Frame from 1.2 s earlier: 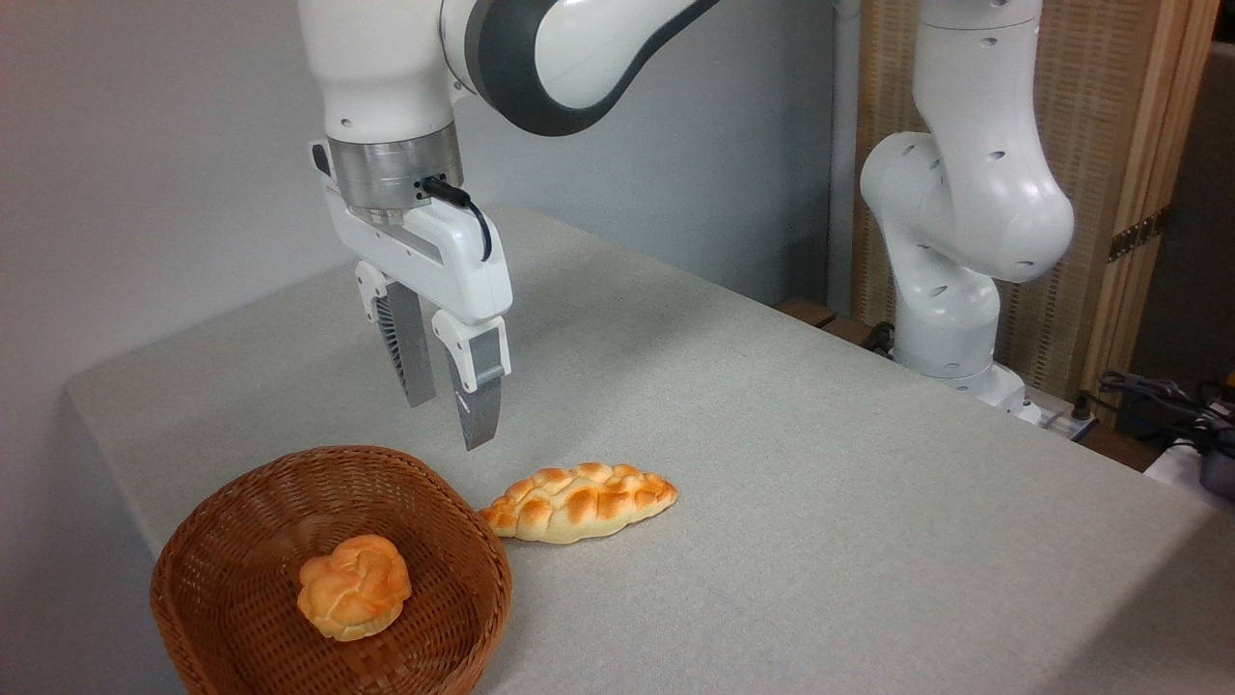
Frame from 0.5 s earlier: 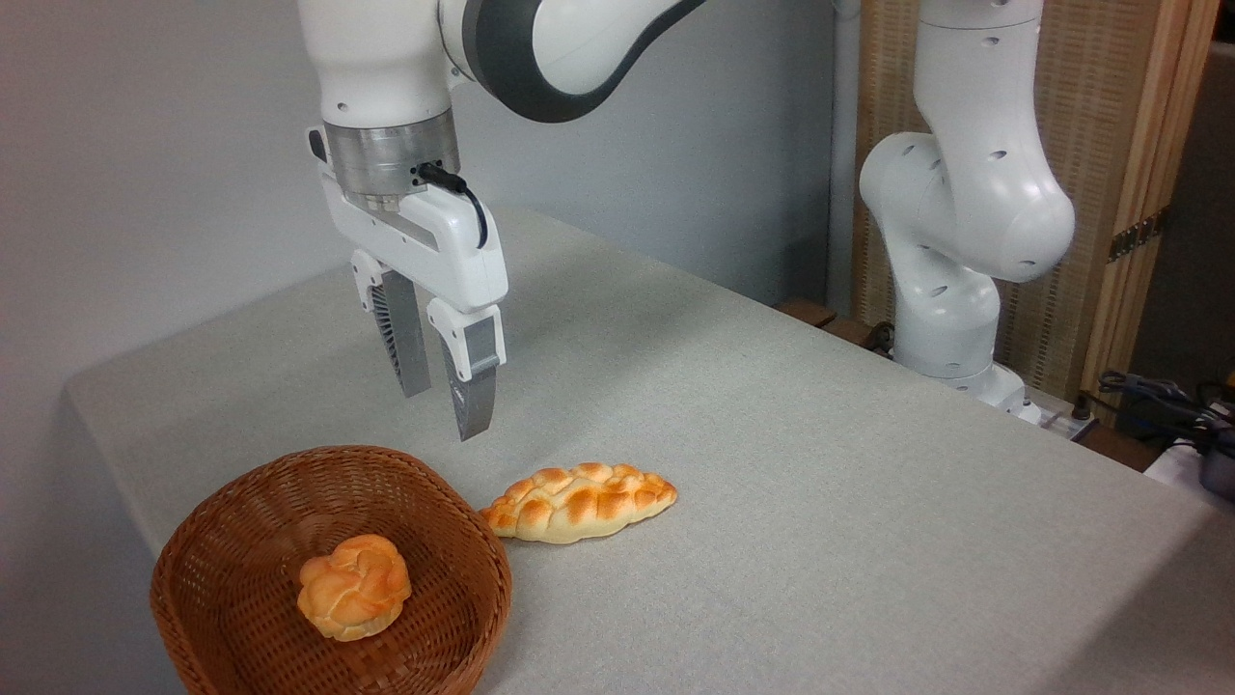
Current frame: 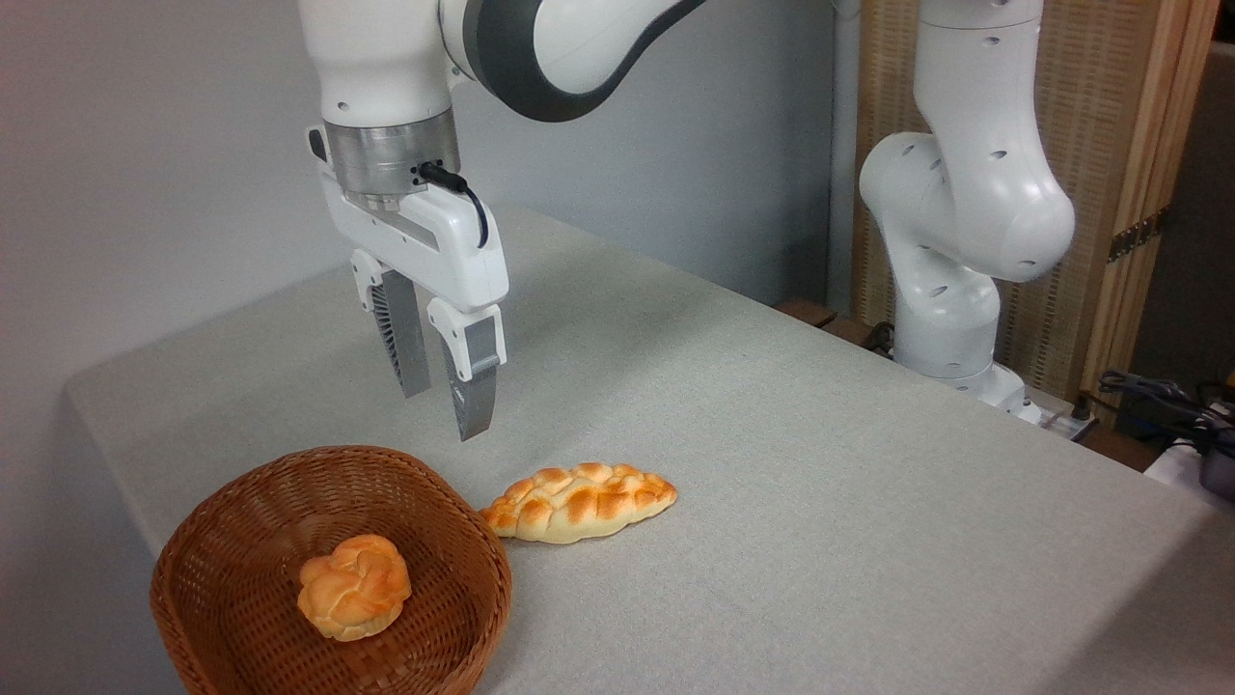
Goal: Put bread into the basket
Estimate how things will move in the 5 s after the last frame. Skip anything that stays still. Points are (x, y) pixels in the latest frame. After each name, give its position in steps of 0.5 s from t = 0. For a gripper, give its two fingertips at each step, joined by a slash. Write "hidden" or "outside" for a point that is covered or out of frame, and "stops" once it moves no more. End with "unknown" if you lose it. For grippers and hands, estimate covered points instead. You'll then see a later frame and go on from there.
long braided bread: (579, 502) (579, 502) (579, 502) (577, 497) (575, 489) (574, 490) (573, 490) (513, 417) (417, 399) (321, 439) (304, 479)
robot gripper: (473, 434)/(417, 392) (496, 446)/(438, 404) (569, 507)/(527, 456) (588, 527)/(557, 475) (589, 531)/(562, 485) (584, 522)/(563, 487) (579, 514)/(563, 488) (519, 438)/(506, 415) (426, 418)/(411, 395) (338, 461)/(315, 433) (327, 476)/(290, 432)

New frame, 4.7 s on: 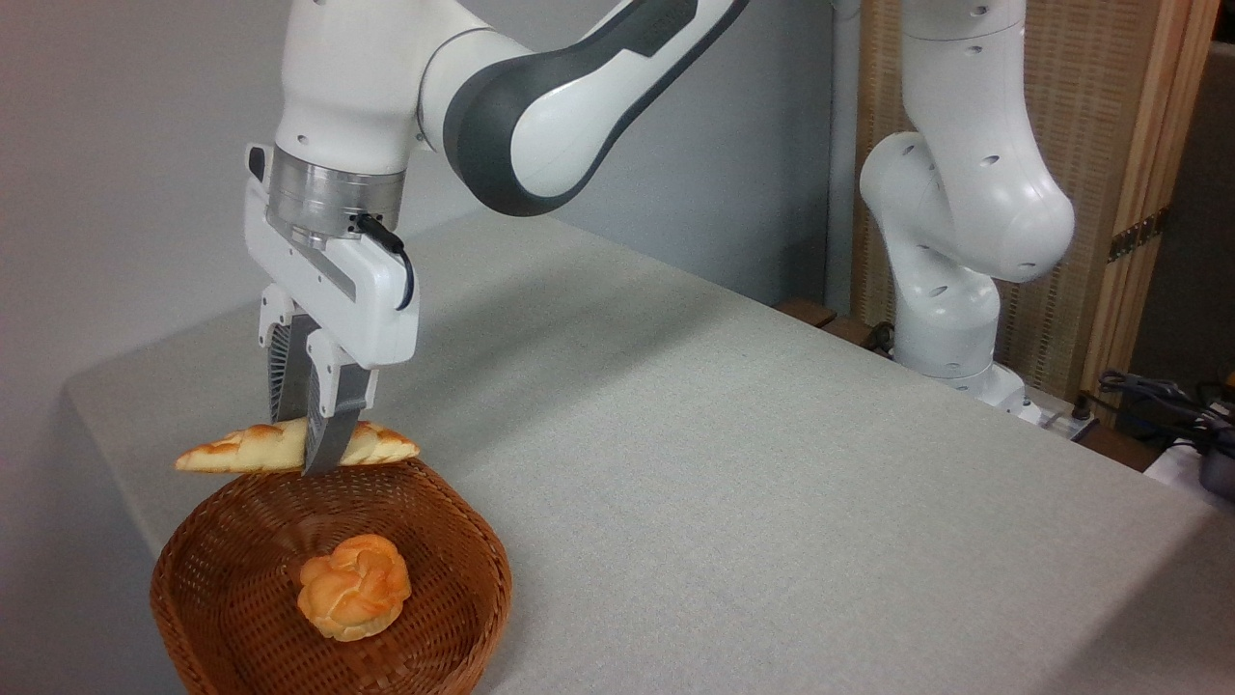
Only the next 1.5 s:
long braided bread: (297, 448) (309, 500) stops
robot gripper: (316, 473)/(291, 442) (334, 479)/(289, 425) (374, 474)/(323, 420) (450, 448)/(394, 402)

